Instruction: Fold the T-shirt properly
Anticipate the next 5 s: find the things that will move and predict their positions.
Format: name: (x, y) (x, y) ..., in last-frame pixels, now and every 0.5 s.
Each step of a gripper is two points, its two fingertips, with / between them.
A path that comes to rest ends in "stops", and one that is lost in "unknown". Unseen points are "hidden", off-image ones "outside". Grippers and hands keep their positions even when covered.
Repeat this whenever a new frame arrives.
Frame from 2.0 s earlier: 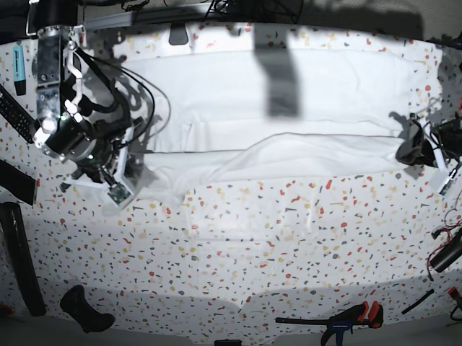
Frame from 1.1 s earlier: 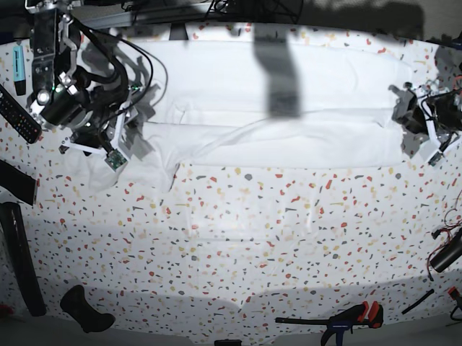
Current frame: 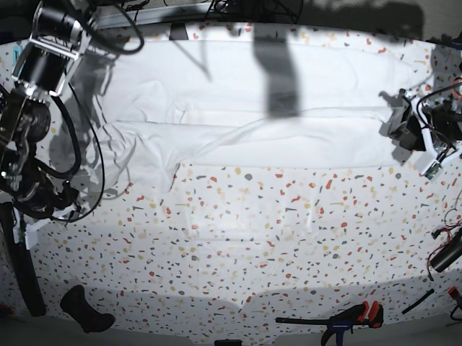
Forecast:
white T-shirt: (230, 107) (230, 107) (230, 107) (230, 108) (230, 107) (230, 104) (230, 101) (230, 101) (232, 101) (232, 101) (242, 126)
robot's left gripper: (396, 142)/(386, 132) (396, 142)/(386, 132) (396, 142)/(386, 132) (396, 142)/(386, 132) (390, 140)/(380, 131) (386, 140)/(376, 130) (386, 140)/(376, 130) (377, 115)/(366, 107) (394, 106)/(382, 99) (392, 106)/(381, 99) (414, 117)/(403, 108)
robot's right gripper: (79, 227)/(60, 225) (91, 223)/(75, 219) (110, 208)/(95, 205) (115, 217)/(114, 217) (132, 195)/(131, 196) (139, 63)/(138, 64) (115, 59)/(114, 60) (99, 57)/(88, 71) (102, 92)/(88, 103) (143, 91)/(129, 98) (131, 123)/(119, 127)

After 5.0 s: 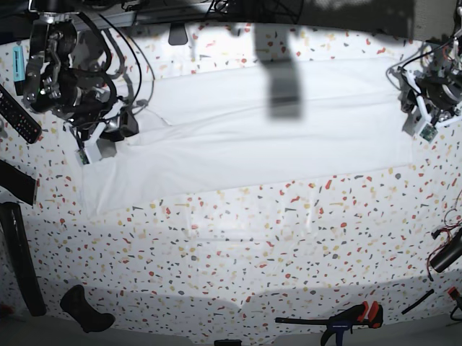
white T-shirt: (242, 126) (243, 125) (244, 123) (251, 130) (256, 130) (260, 130) (260, 130) (260, 130) (260, 130) (261, 130) (248, 130)
robot's left gripper: (414, 117)/(403, 108) (405, 139)/(393, 132) (374, 107)/(362, 100) (398, 135)/(387, 128) (397, 154)/(383, 144) (453, 180)/(437, 175) (444, 147)/(432, 146) (430, 137)/(418, 137) (414, 129)/(409, 129) (418, 138)/(416, 138) (388, 142)/(386, 141)
robot's right gripper: (131, 123)/(119, 127) (145, 118)/(133, 121) (151, 121)/(139, 126) (154, 137)/(141, 145) (154, 161)/(142, 169) (160, 141)/(147, 150) (174, 63)/(162, 76) (178, 15)/(166, 27) (179, 14)/(167, 27) (184, 13)/(172, 26) (185, 14)/(173, 27)

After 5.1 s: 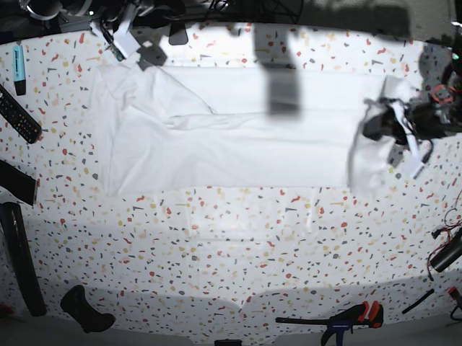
white T-shirt: (244, 130) (227, 130) (221, 130) (220, 129) (220, 129) (220, 129) (222, 129) (222, 133) (215, 153) (235, 161) (257, 158)
robot's left gripper: (369, 135)/(367, 133) (319, 145)/(316, 143) (298, 143)/(295, 142) (287, 162)/(270, 153) (289, 160)/(270, 149) (317, 156)/(293, 144) (317, 155)/(293, 144) (321, 143)/(297, 130) (296, 140)/(274, 128) (274, 151)/(252, 138) (278, 153)/(255, 139)
robot's right gripper: (185, 14)/(173, 27) (185, 14)/(173, 27) (185, 14)/(173, 27) (195, 23)/(172, 47) (121, 123)/(93, 138) (101, 149)/(80, 150) (117, 141)/(103, 139) (145, 131)/(133, 131) (113, 177)/(111, 177) (203, 197)/(200, 197) (280, 180)/(278, 181)

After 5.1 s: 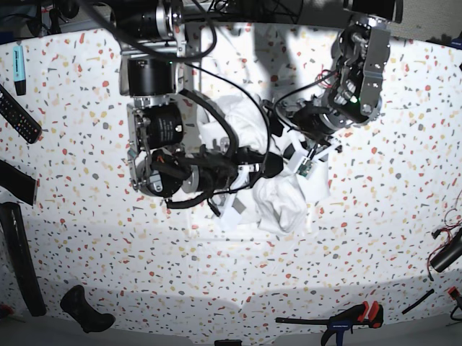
white T-shirt: (261, 158) (266, 154) (270, 150) (275, 148) (277, 148) (277, 148) (278, 147) (281, 144) stops
robot's left gripper: (279, 155)/(256, 141) (299, 178)/(274, 159) (389, 191)/(363, 178) (425, 188)/(400, 177) (403, 194)/(371, 183) (299, 132)/(271, 110) (302, 120)/(277, 104) (329, 151)/(305, 135) (338, 175)/(315, 157) (358, 190)/(331, 177) (291, 205)/(263, 190)
robot's right gripper: (280, 180)/(278, 182) (282, 188)/(280, 189) (285, 183)/(282, 184) (321, 196)/(309, 202) (295, 253)/(276, 262) (285, 258)/(265, 268) (280, 208)/(262, 215) (271, 140)/(256, 152) (281, 85)/(266, 103) (236, 142)/(216, 159) (169, 143)/(148, 154)

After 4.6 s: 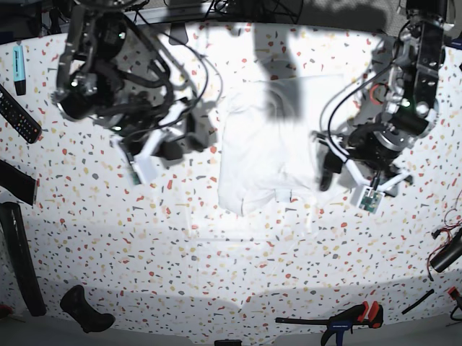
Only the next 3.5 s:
robot's left gripper: (349, 199)/(320, 186) (287, 198)/(260, 185) (271, 161)/(247, 149) (270, 163)/(246, 150) (277, 205)/(247, 185) (349, 126)/(322, 107) (366, 19)/(340, 1) (385, 5)/outside
robot's right gripper: (217, 151)/(196, 166) (164, 141)/(143, 152) (160, 142)/(139, 153) (155, 142)/(134, 153) (153, 140)/(133, 152) (135, 81)/(114, 93) outside outside

